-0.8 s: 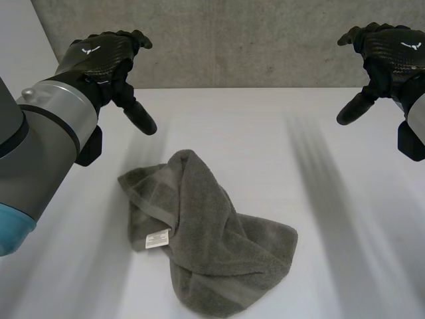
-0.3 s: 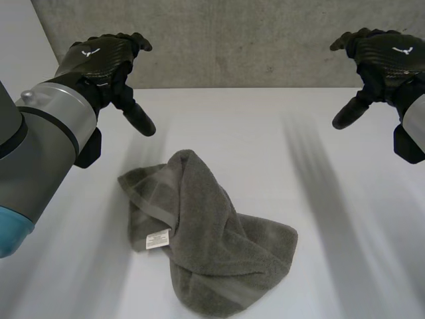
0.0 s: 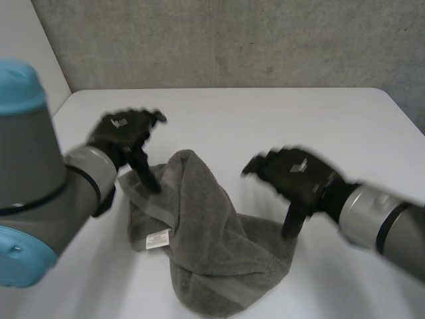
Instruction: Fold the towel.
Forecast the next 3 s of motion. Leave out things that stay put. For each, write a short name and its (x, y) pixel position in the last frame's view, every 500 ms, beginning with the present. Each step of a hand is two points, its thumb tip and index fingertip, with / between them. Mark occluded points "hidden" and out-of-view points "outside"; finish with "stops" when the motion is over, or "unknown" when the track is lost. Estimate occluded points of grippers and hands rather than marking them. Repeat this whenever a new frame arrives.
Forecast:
gray towel: (207, 234) (224, 207) (231, 196) (232, 197) (234, 198) (239, 201) (242, 203)
left robot hand: (157, 190)/(165, 120) (146, 192)/(153, 159) (139, 189)/(148, 158) (141, 207)/(156, 150) (138, 217)/(153, 161) (128, 210)/(138, 178) (120, 205)/(126, 191)
right robot hand: (287, 236)/(244, 173) (302, 194)/(284, 164) (312, 182)/(301, 150) (301, 215)/(269, 170) (307, 223)/(271, 185) (333, 206)/(310, 180) (353, 192)/(341, 176)

